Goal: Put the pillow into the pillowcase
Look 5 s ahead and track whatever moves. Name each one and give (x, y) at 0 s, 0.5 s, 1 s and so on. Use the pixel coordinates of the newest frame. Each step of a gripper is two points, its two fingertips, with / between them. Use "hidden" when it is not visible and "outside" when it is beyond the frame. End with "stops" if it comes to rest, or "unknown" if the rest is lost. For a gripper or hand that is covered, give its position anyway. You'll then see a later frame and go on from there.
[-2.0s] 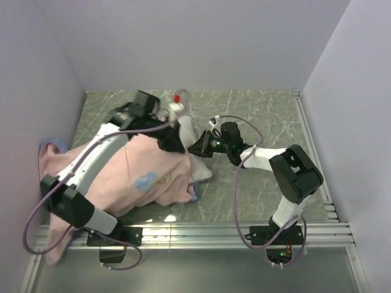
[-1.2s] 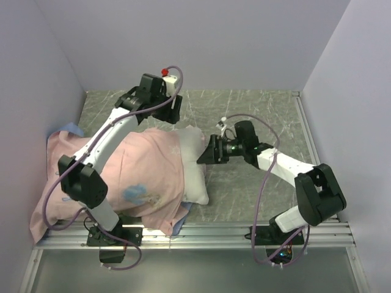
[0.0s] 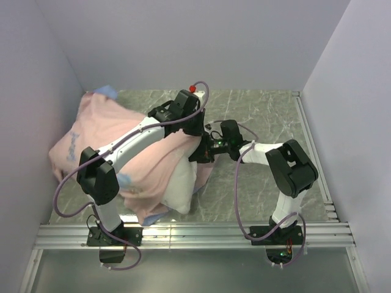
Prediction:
white pillow: (133, 154) (146, 124) (148, 124) (147, 122) (141, 124) (126, 148) (134, 149) (143, 148) stops
pink pillowcase: (126, 156) (142, 124) (141, 124) (140, 122) (134, 123) (120, 149) (130, 152) (138, 152) stops
robot's left gripper: (206, 134)/(206, 134) (203, 117)/(217, 122) (141, 137)/(156, 149) (139, 164)/(150, 177) (172, 172)/(172, 172) (182, 181)/(182, 182) (133, 113)/(149, 121) (137, 118)/(149, 122) (200, 133)/(201, 134) (135, 117)/(150, 120) (189, 130)/(189, 130)
robot's right gripper: (186, 160)/(187, 161) (197, 132)/(200, 135) (199, 151)/(208, 157) (182, 156)/(188, 163) (178, 151)/(178, 151) (171, 156)/(171, 156) (200, 156)/(200, 156) (207, 165)/(207, 165) stops

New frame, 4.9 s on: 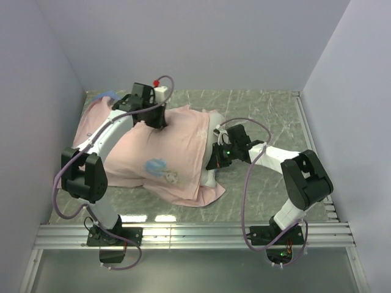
white pillow: (147, 148) (145, 148) (146, 149) (145, 149) (143, 138) (148, 130) (149, 129) (149, 127) (149, 126) (149, 124) (148, 123)
pink pillowcase: (141, 153) (139, 153) (140, 153) (139, 153) (139, 140) (144, 133) (145, 132) (146, 131) stops
robot's left gripper: (167, 127)/(167, 127) (187, 118)/(201, 124) (192, 102)/(207, 109) (201, 115)/(201, 115) (213, 122)/(213, 122) (204, 114)/(218, 123) (190, 144)/(200, 164) (195, 142)/(195, 143) (194, 137)/(194, 137) (194, 134)/(194, 134) (191, 132)/(191, 132)
robot's right gripper: (207, 168)/(207, 168) (203, 171)/(208, 170) (218, 144)/(226, 149) (207, 140)/(210, 144) (194, 151)/(197, 154) (206, 148)/(213, 153) (216, 156)/(226, 164) (219, 153)/(222, 155) (242, 150)/(242, 150) (227, 141)/(244, 141) (223, 138)/(237, 132)

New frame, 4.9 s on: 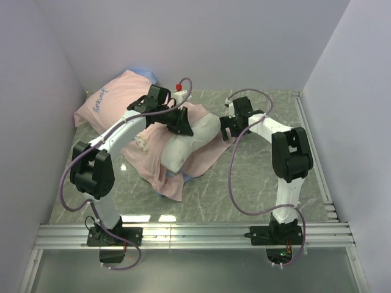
white pillow: (148, 123) (147, 121) (148, 121) (152, 124) (154, 125) (151, 118) (155, 115) (158, 115) stops
pink pillowcase: (147, 129) (146, 129) (154, 132) (161, 134) (161, 134) (160, 132) (163, 130) (165, 129) stops
robot's left gripper: (192, 133)/(193, 133) (189, 128)/(190, 128) (184, 126)/(185, 126) (185, 131)/(196, 142) (193, 132)/(204, 149) (195, 135)/(195, 135) (198, 124)/(199, 124) (213, 117)/(213, 117) (216, 115)/(217, 115) (213, 118)/(213, 117) (208, 119)/(209, 119)
robot's right gripper: (224, 139)/(240, 135) (224, 138)/(224, 138) (251, 124)/(251, 124) (250, 136)/(250, 136) (251, 133)/(251, 133) (252, 133)/(252, 133) (252, 130)/(256, 132) (225, 147)/(228, 150) (205, 138)/(207, 141) (198, 137)/(198, 137) (229, 141)/(229, 141)

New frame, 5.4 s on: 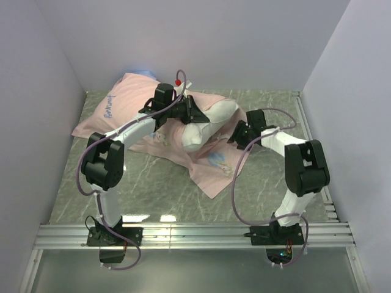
white pillow: (160, 115) (160, 115) (159, 115) (157, 116) (156, 119) (155, 119) (155, 118) (154, 120) (155, 123) stops
pink pillowcase: (164, 127) (164, 127) (164, 127) (162, 127) (162, 128) (159, 130) (159, 130) (157, 130) stops
robot's left gripper: (208, 120)/(208, 120) (208, 120)/(209, 120) (207, 121)/(208, 120) (200, 125)/(201, 125) (198, 135)/(199, 136) (198, 137)/(198, 137) (199, 135)/(200, 135) (189, 138)/(189, 138) (191, 133)/(196, 142) (217, 121)/(224, 135) (205, 139)/(205, 139)
robot's right gripper: (229, 142)/(237, 147) (214, 136)/(223, 143) (218, 138)/(218, 138) (238, 141)/(238, 141) (232, 143)/(233, 143) (219, 134)/(233, 140) (224, 138)/(225, 139) (237, 138)/(237, 138) (231, 138)/(231, 138) (230, 141)/(230, 141) (230, 142)/(230, 142)

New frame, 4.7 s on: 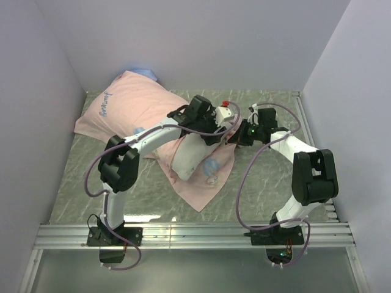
white pillow: (155, 124) (153, 125) (155, 126) (156, 125) (157, 125) (161, 124) (161, 123) (160, 123) (160, 122) (162, 122) (166, 121)
pink pillowcase: (156, 131) (154, 130) (155, 131) (156, 131) (157, 131) (160, 129) (159, 127) (159, 127) (159, 127) (160, 127) (165, 125)
robot's left gripper: (214, 129)/(220, 141) (195, 143)/(195, 143) (202, 149)/(202, 149) (209, 141)/(209, 141) (212, 129)/(219, 135) (196, 139)/(201, 154) (206, 145)/(206, 145) (208, 144)/(208, 144) (210, 144)/(210, 144) (208, 134)/(208, 134) (218, 132)/(218, 132)
robot's right gripper: (229, 141)/(229, 141) (231, 143)/(231, 143) (230, 137)/(230, 137) (224, 140)/(224, 140) (224, 136)/(224, 136) (223, 129)/(223, 129) (227, 124)/(230, 126) (228, 133)/(238, 139) (222, 138)/(231, 144) (226, 149)/(226, 149) (231, 143)/(231, 143)

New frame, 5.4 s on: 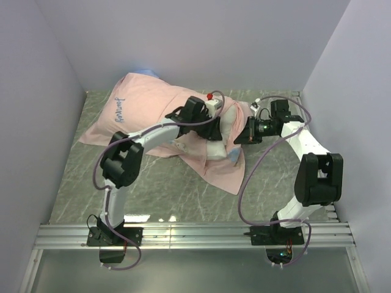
robot's left gripper: (215, 135)/(221, 139) (206, 138)/(208, 157) (215, 149)/(210, 170) (219, 134)/(219, 134) (221, 148)/(221, 148) (216, 151)/(218, 165) (198, 118)/(205, 133) (214, 141)/(219, 149) (223, 151)/(227, 157) (223, 146)/(227, 152) (224, 155)/(228, 159)
robot's right gripper: (234, 142)/(234, 142) (232, 146)/(232, 146) (231, 146)/(231, 146) (232, 149)/(232, 149) (233, 144)/(233, 144) (236, 143)/(236, 143) (235, 150)/(235, 150) (234, 151)/(234, 151) (233, 153)/(233, 153) (234, 157)/(234, 157) (234, 158)/(234, 158)

